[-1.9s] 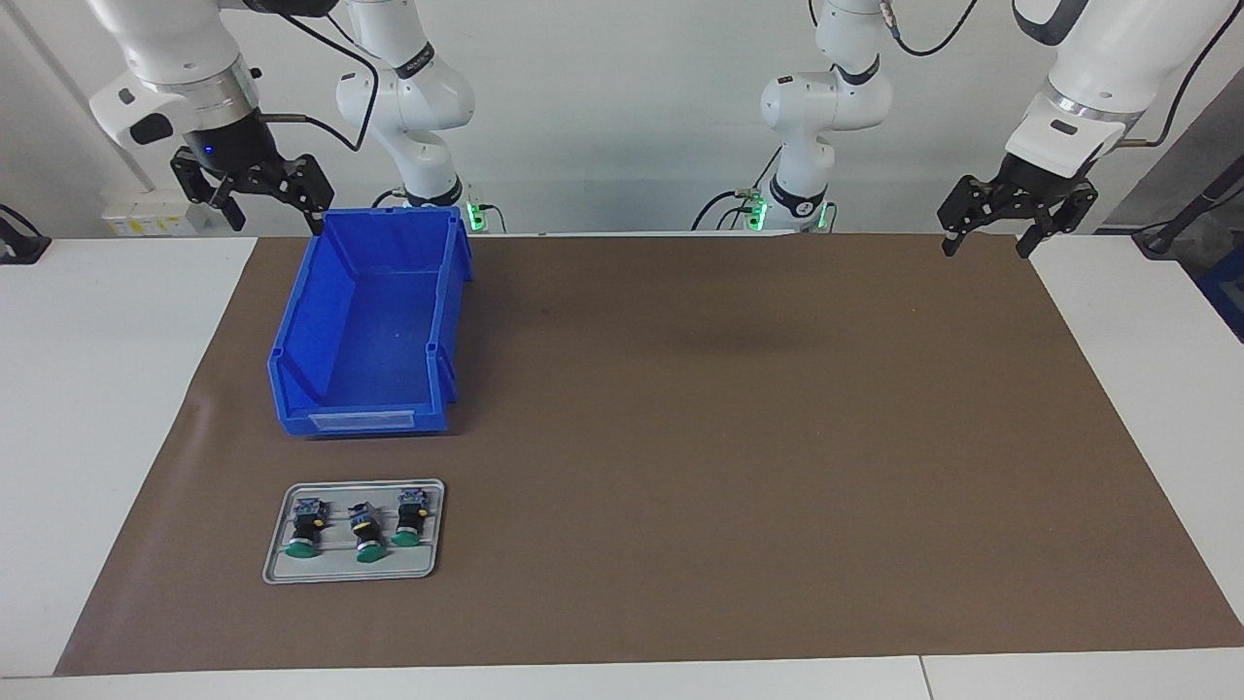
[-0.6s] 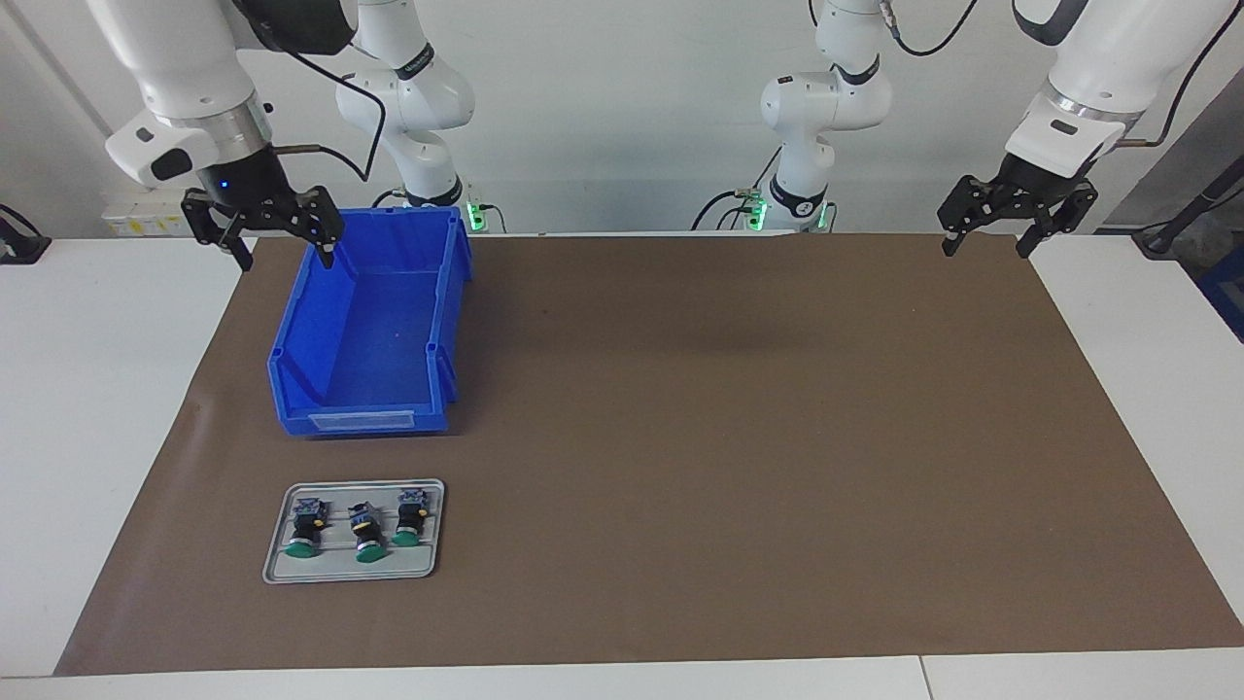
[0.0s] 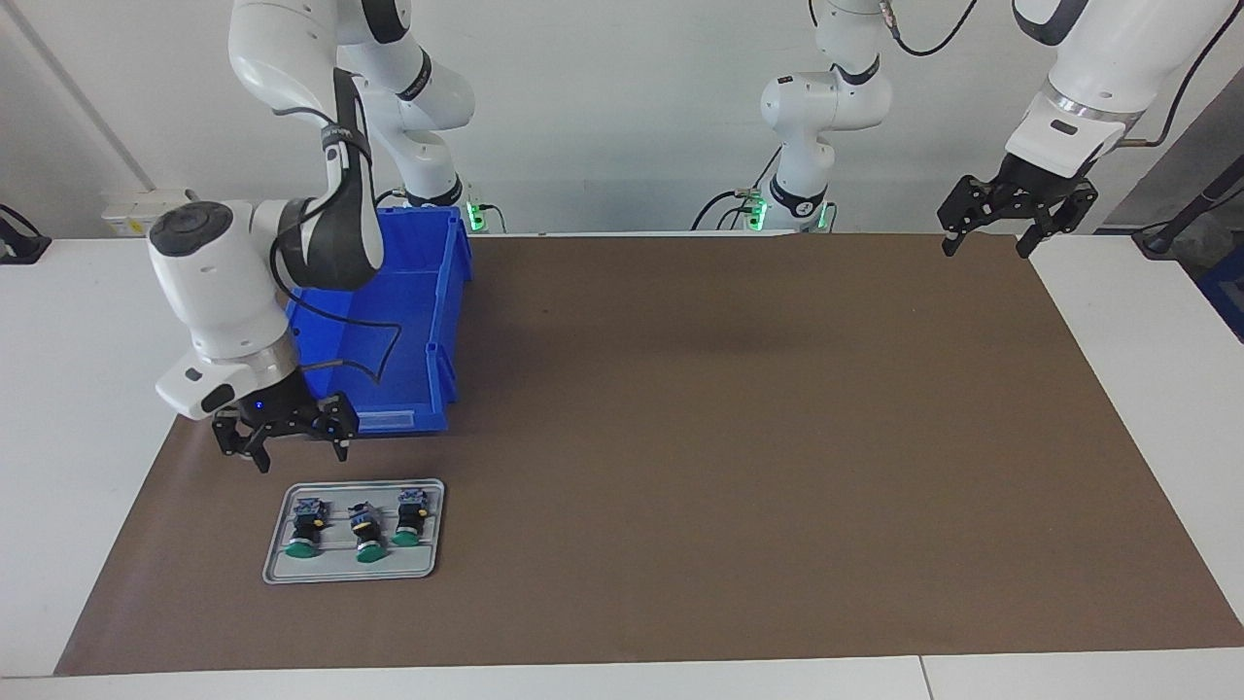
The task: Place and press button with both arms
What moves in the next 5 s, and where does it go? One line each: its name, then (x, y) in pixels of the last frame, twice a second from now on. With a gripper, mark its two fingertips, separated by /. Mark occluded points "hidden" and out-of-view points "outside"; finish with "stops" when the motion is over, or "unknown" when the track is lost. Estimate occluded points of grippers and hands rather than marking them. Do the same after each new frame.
green push button: (365, 533) (365, 533) (366, 532) (367, 529) (369, 527) (416, 506) (543, 453) (587, 435) (631, 416) (674, 399) (676, 401)
robot's right gripper: (265, 461)/(337, 452) (299, 522)/(365, 505) (321, 534)/(380, 517) (343, 535)/(380, 523) (352, 531)/(374, 526) (402, 492)/(423, 497) (540, 441)/(552, 455) (661, 392)/(664, 407) (685, 388)/(686, 402) (680, 392)/(681, 408) (677, 380)/(682, 422)

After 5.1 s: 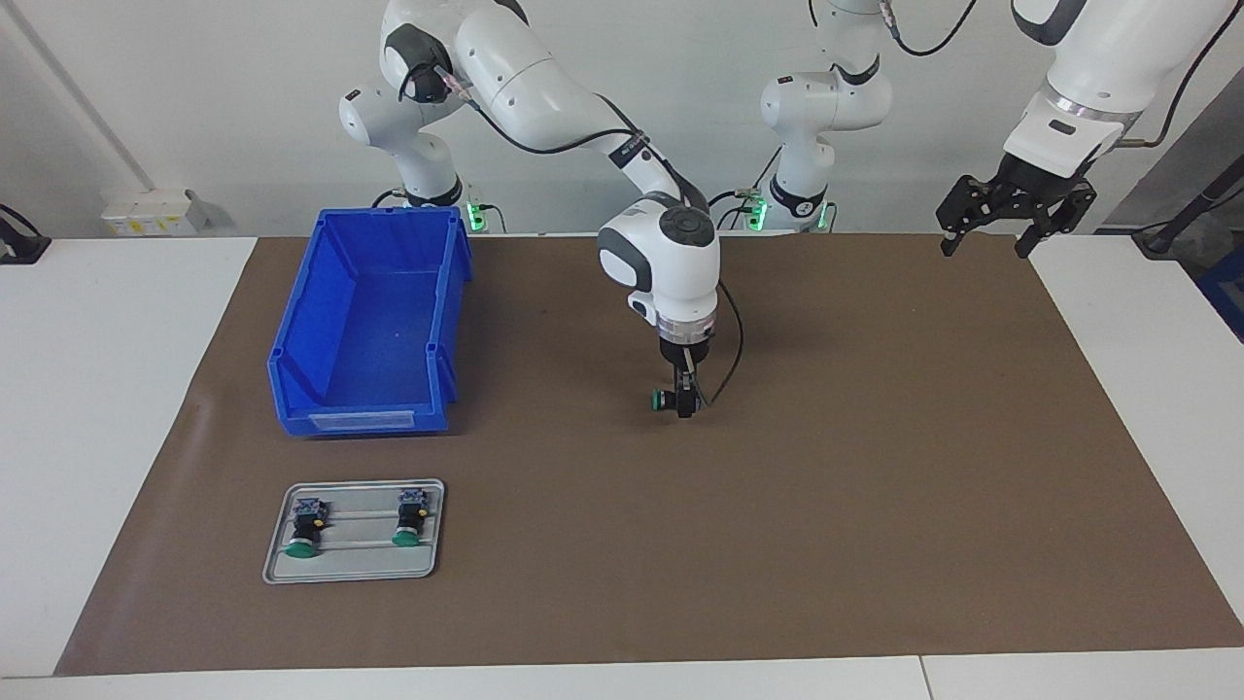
robot's left gripper: (944, 252)/(1015, 253) (905, 250)/(980, 269) (851, 255)/(909, 292) (785, 272)/(820, 317) (718, 327)/(739, 372) (671, 360)/(685, 404) (651, 378)/(665, 420) (650, 383)/(663, 420) (647, 389)/(659, 420) (652, 399)/(658, 417) (652, 402)/(660, 420)
robot's right gripper: (670, 382)/(676, 423) (542, 367)/(567, 410) (370, 364)/(424, 390) (259, 301)/(326, 312) (250, 265)/(320, 274) (262, 262)/(332, 269) stops

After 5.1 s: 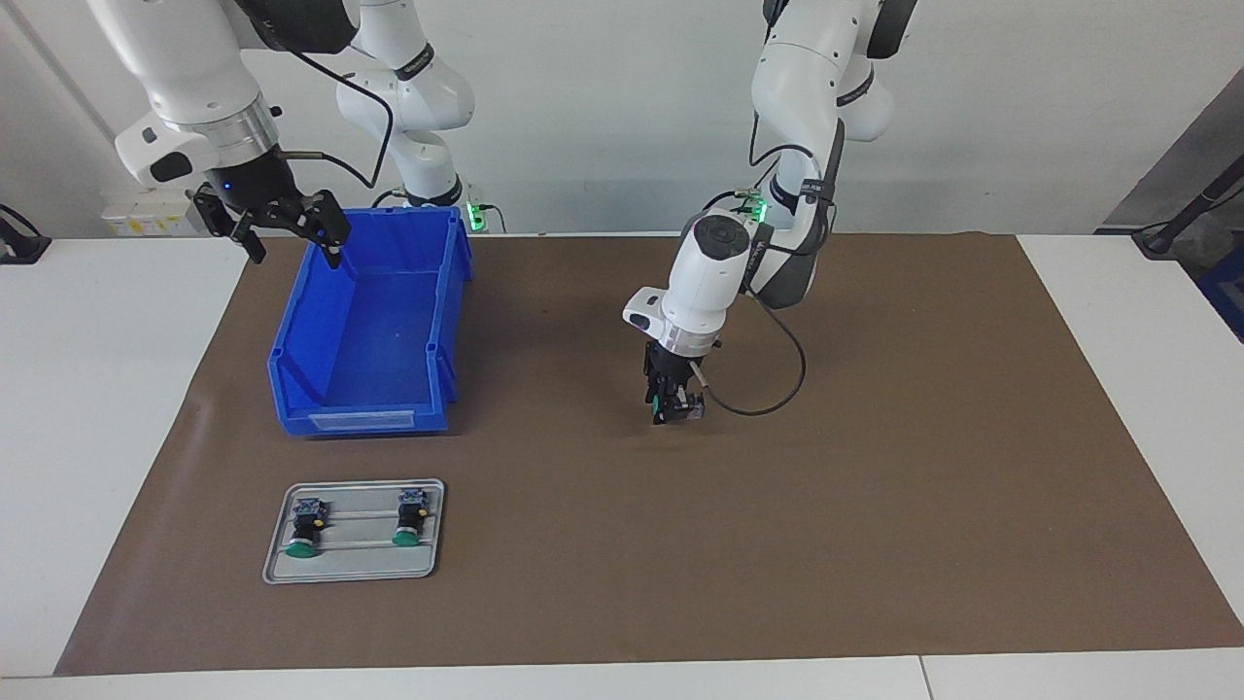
green push button: (678, 404) (695, 416) (697, 419) (703, 413) (705, 411) (704, 397) (701, 380) (700, 367) stops
robot's left gripper: (655, 401)/(664, 420) (675, 409)/(686, 429) (681, 412)/(693, 432) (679, 403)/(689, 423) (685, 384)/(694, 404) (685, 346)/(691, 367) (687, 346)/(692, 366) (689, 342)/(698, 373) (711, 342)/(727, 386) (778, 339)/(793, 386) (827, 341)/(844, 389)

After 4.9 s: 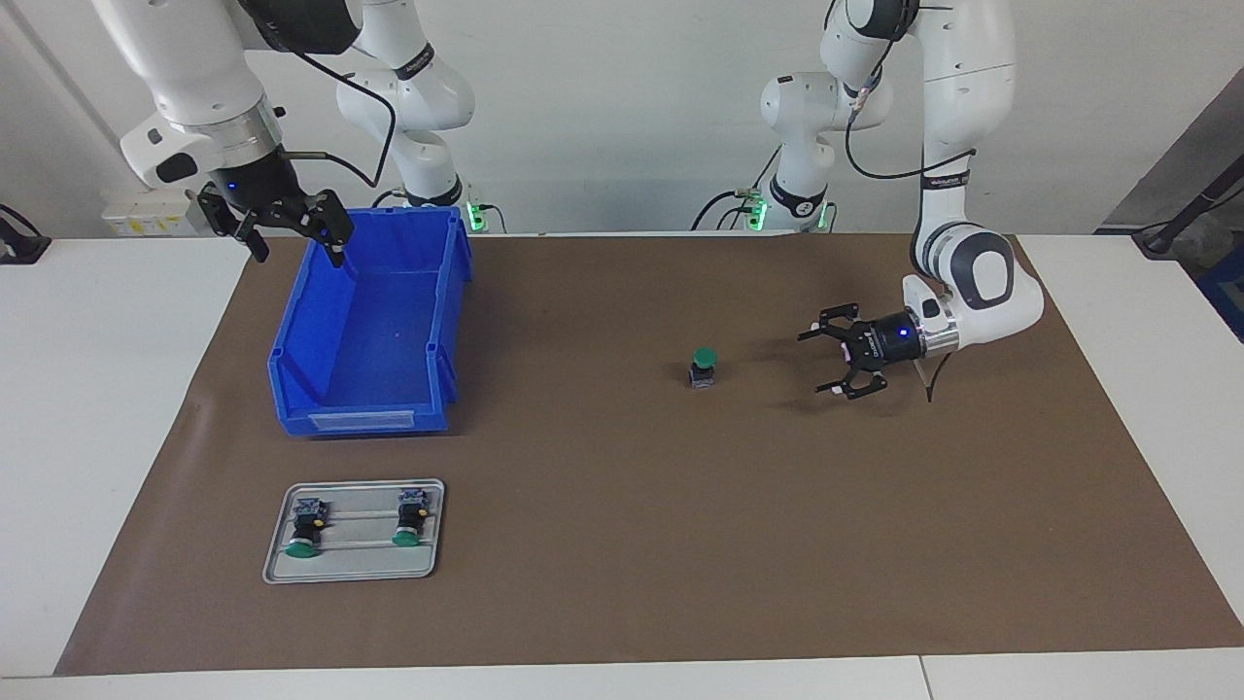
robot's left gripper: (822, 341)/(839, 389) (861, 329)/(883, 375) (834, 353)/(840, 360) (761, 379)/(762, 379) (708, 360)/(709, 360) (703, 359)/(703, 359) (708, 359)/(709, 359) (784, 353)/(789, 355) (871, 335)/(922, 344) (948, 280)/(1015, 287) (958, 258)/(1027, 262)

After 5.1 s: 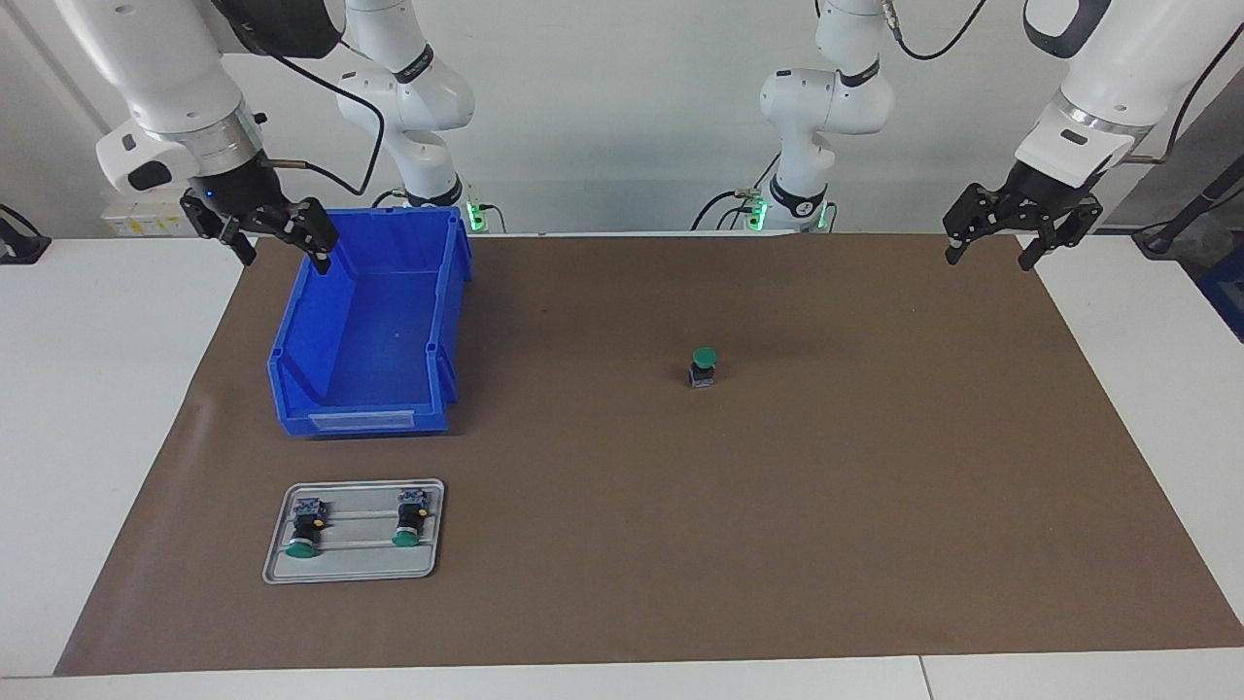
robot's left gripper: (956, 258)/(1025, 262) (957, 256)/(1026, 261) (956, 253)/(1025, 257) (935, 244)/(1004, 250) stops
robot's right gripper: (252, 259)/(321, 268) (252, 259)/(321, 268) (252, 259)/(322, 268) (252, 259)/(322, 268) (252, 259)/(322, 268) (252, 259)/(322, 268) (252, 259)/(322, 268) (320, 266)/(390, 274) (570, 314)/(632, 315) (664, 358)/(719, 354) (675, 372)/(727, 368)

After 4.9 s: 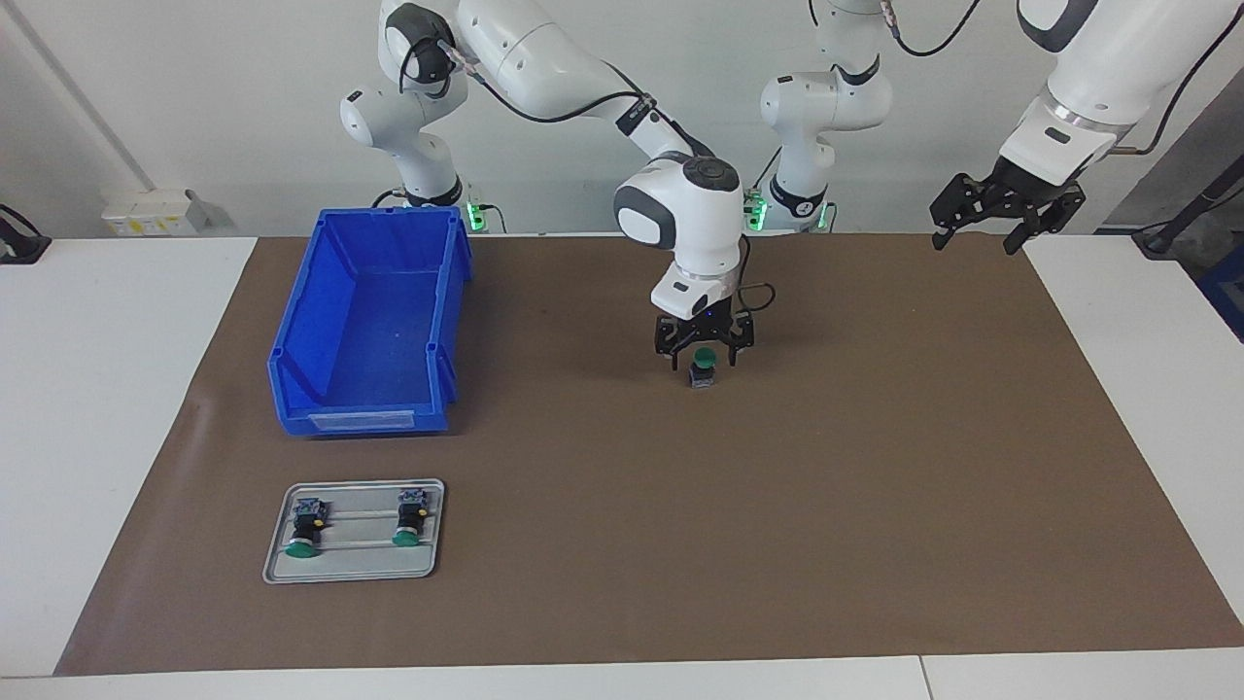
green push button: (702, 367) (702, 367) (702, 367) (623, 358) (518, 346) (423, 338) (365, 347) (354, 346) (370, 355) (379, 355) (388, 347)
robot's right gripper: (676, 369)/(729, 365) (676, 371)/(725, 367) (686, 374)/(709, 372) (683, 369)/(707, 368) (584, 346)/(613, 348) (397, 340)/(429, 341) (347, 353)/(375, 352) (347, 353)/(372, 352) (362, 359)/(385, 359) (366, 358)/(395, 358) (351, 349)/(403, 350)

